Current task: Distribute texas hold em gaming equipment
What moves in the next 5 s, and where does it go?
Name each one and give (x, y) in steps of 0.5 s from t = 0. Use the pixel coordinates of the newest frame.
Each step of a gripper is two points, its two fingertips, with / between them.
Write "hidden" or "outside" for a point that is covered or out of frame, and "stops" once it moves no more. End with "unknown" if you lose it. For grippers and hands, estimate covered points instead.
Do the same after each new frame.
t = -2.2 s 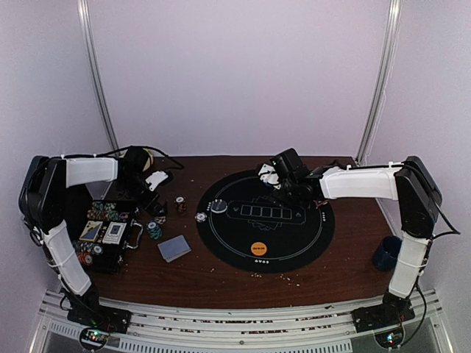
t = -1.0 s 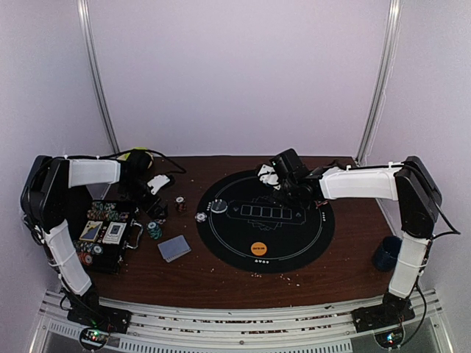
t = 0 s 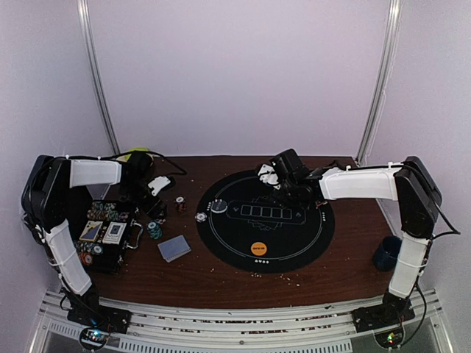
white and blue poker chip: (159, 214) (159, 213) (159, 213) (161, 207) (165, 197) (230, 198) (276, 230) (286, 247) (286, 252) stops
left gripper: (155, 218)/(166, 214) (155, 217)/(165, 213) (154, 216)/(164, 212) (156, 210)/(167, 206) (160, 201)/(171, 197) (224, 201)/(235, 198) (270, 232)/(282, 230) (280, 249)/(292, 247) (280, 255)/(292, 252) (279, 258)/(293, 255) (279, 258)/(294, 256)
right gripper: (274, 197)/(288, 205) (273, 197)/(287, 205) (273, 198)/(287, 206) (274, 197)/(288, 205) (277, 195)/(291, 203) (319, 163)/(331, 175) (329, 155)/(340, 168) (328, 155)/(339, 168) (325, 159)/(336, 172) stops

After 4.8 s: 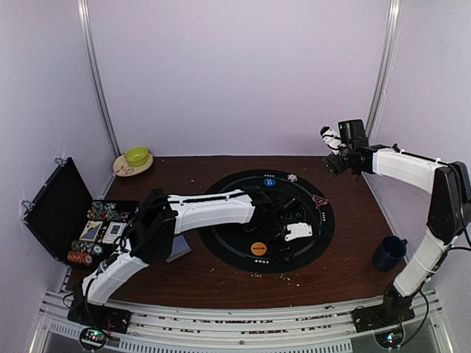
left gripper: (279, 259)/(294, 257) (278, 257)/(294, 254) (226, 213)/(245, 205) (164, 199)/(182, 190) (161, 206)/(178, 198) (158, 212)/(173, 206) (151, 225)/(166, 218) (146, 232)/(159, 225) stops
right gripper: (323, 161)/(334, 174) (323, 161)/(334, 174) (312, 167)/(324, 180) (296, 176)/(308, 188) (293, 182)/(305, 192) (289, 188)/(303, 197) (287, 190)/(301, 199) stops

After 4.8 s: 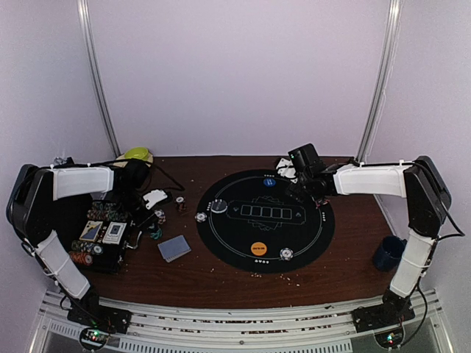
green poker chip: (152, 226) (152, 224) (163, 202) (228, 192) (252, 211) (256, 217) stops
left gripper: (147, 229)/(158, 224) (147, 227)/(157, 221) (158, 205)/(169, 200) (223, 195)/(234, 191) (246, 214)/(258, 210) (249, 218)/(262, 215) (246, 212)/(263, 207) (184, 198)/(202, 188) (144, 201)/(163, 188) (140, 202)/(159, 188) (141, 202)/(159, 187)
right gripper: (285, 192)/(299, 201) (285, 192)/(299, 201) (286, 191)/(300, 200) (302, 181)/(314, 192) (306, 178)/(319, 189) (306, 177)/(319, 188) (304, 173)/(316, 185) (265, 191)/(281, 199) (251, 207)/(267, 213) (248, 217)/(264, 222) (249, 219)/(262, 222)

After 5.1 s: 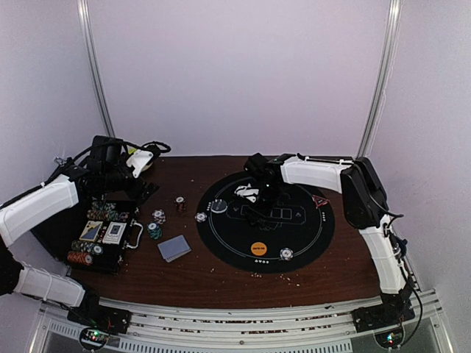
green poker chip: (256, 217) (256, 217) (256, 217) (260, 213) (282, 192) (293, 183) stops
right gripper: (249, 218)/(262, 222) (250, 218)/(262, 221) (251, 217)/(261, 220) (255, 212)/(266, 216) (277, 191)/(287, 195) (288, 183)/(298, 186) stops

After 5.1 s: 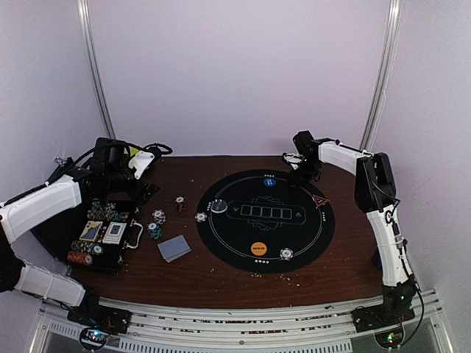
green poker chip: (152, 227) (152, 227) (152, 227) (152, 227) (152, 227) (152, 227) (152, 227) (152, 227) (152, 224) (151, 218) (184, 199)
left gripper: (142, 203)/(160, 188) (142, 206)/(159, 191) (143, 214)/(159, 202) (144, 225)/(159, 215) (144, 229)/(158, 221) (145, 232)/(158, 225) (145, 232)/(158, 225) (146, 231)/(157, 225) (146, 227)/(156, 222) (146, 222)/(156, 217) (179, 203)/(190, 198)
right gripper: (288, 183)/(301, 188) (291, 165)/(304, 173) (280, 170)/(295, 180) (265, 196)/(282, 204) (267, 197)/(284, 205) (267, 196)/(284, 205) (267, 196)/(284, 204) (267, 196)/(284, 204) (267, 196)/(284, 204) (268, 196)/(285, 204) (277, 190)/(294, 199)

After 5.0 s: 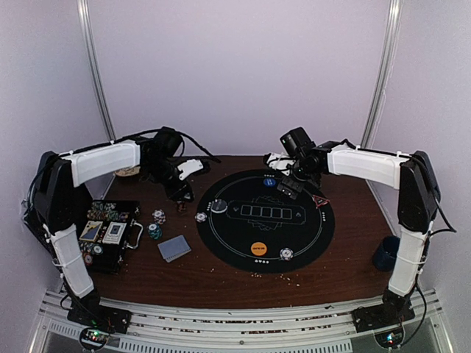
green poker chip: (186, 197) (213, 221) (212, 224) (213, 224) (215, 220) stops
left gripper: (181, 201)/(193, 197) (207, 224)/(220, 221) (206, 227)/(218, 224) (206, 227)/(219, 224) (208, 223)/(220, 220) (208, 222)/(221, 219) (206, 222)/(220, 219) (199, 216)/(216, 210) (174, 211)/(191, 203) (143, 220)/(159, 211) (143, 228)/(158, 220)

